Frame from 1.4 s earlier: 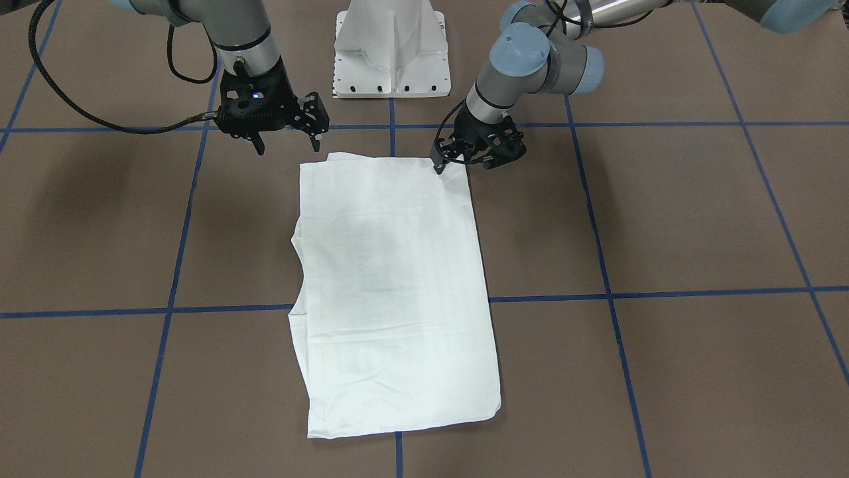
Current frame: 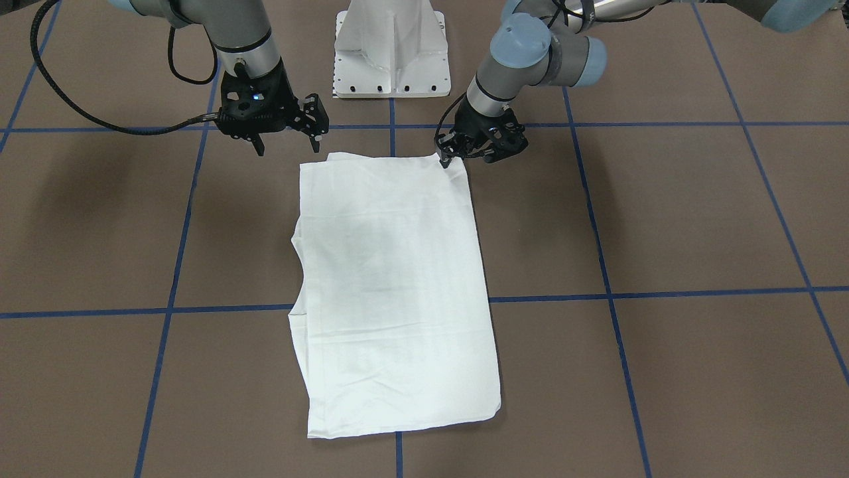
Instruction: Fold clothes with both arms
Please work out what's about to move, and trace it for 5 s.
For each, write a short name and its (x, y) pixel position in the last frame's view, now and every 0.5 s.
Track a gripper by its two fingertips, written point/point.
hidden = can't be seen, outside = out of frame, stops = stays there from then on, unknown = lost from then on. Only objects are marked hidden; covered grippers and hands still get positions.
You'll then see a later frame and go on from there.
robot's right gripper: (315, 151)/(264, 154) (316, 151)/(266, 154) (332, 142)/(286, 138) (349, 144)/(309, 130) (355, 166)/(319, 148) stops

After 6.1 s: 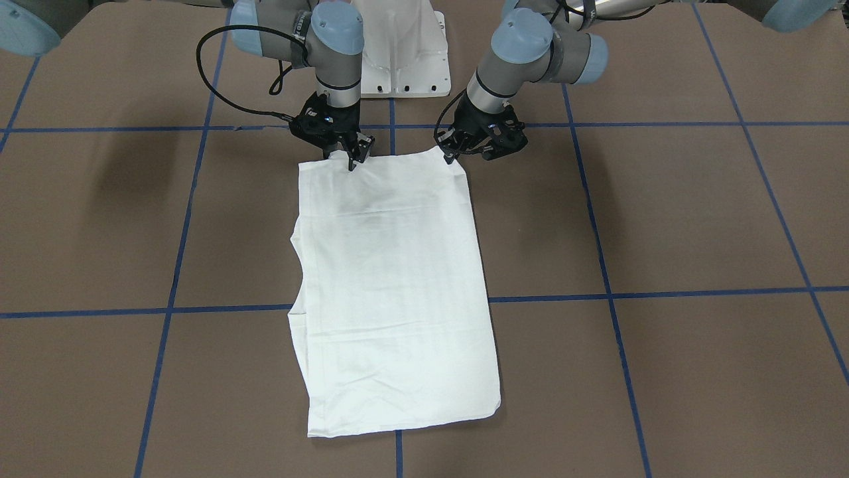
white garment: (393, 295) (391, 291) (390, 286) (384, 242) (378, 198) (376, 184) (378, 192) (378, 210) (379, 226) (379, 235) (379, 237)
robot's left gripper: (448, 161)/(448, 161) (448, 161)/(447, 161) (448, 158)/(447, 158) (450, 131)/(449, 131) (431, 73)/(430, 73) (431, 61)/(430, 61) (447, 95)/(447, 95) (450, 146)/(449, 146) (459, 203)/(458, 203) (457, 225)/(457, 225) (455, 229)/(455, 229)
robot's right gripper: (350, 169)/(328, 159) (341, 166)/(338, 164) (344, 159)/(341, 158) (350, 132)/(347, 131) (343, 67)/(339, 66) (338, 60)/(334, 59) (334, 99)/(331, 98) (333, 162)/(330, 161) (338, 207)/(334, 206) (342, 224)/(338, 223) (344, 231)/(341, 230)

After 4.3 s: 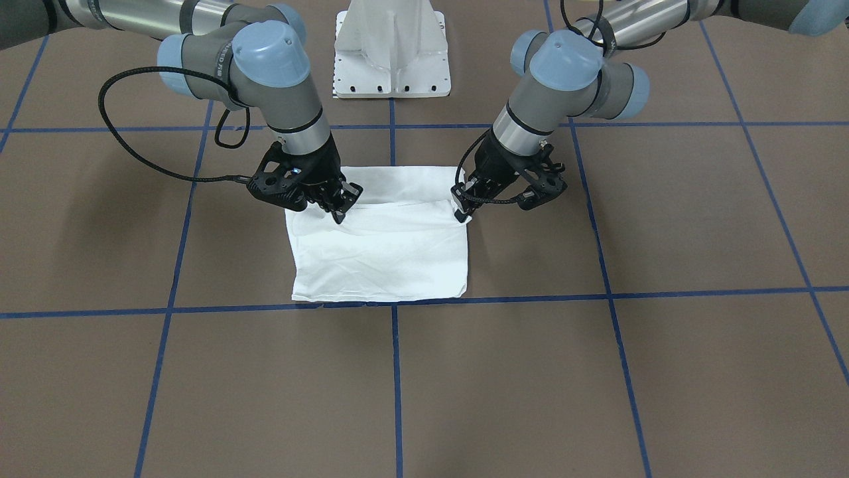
robot's left gripper: (460, 220)/(459, 220) (455, 227)/(455, 227) (456, 233)/(456, 233) (459, 235)/(455, 236) (481, 237)/(454, 249) (523, 253)/(486, 266) (645, 287)/(599, 292) (814, 287)/(759, 283) outside outside outside
robot's right gripper: (339, 221)/(336, 220) (345, 228)/(341, 227) (345, 236)/(341, 235) (346, 244)/(341, 242) (353, 254)/(312, 239) (324, 271)/(275, 259) (168, 320)/(108, 313) outside outside outside outside

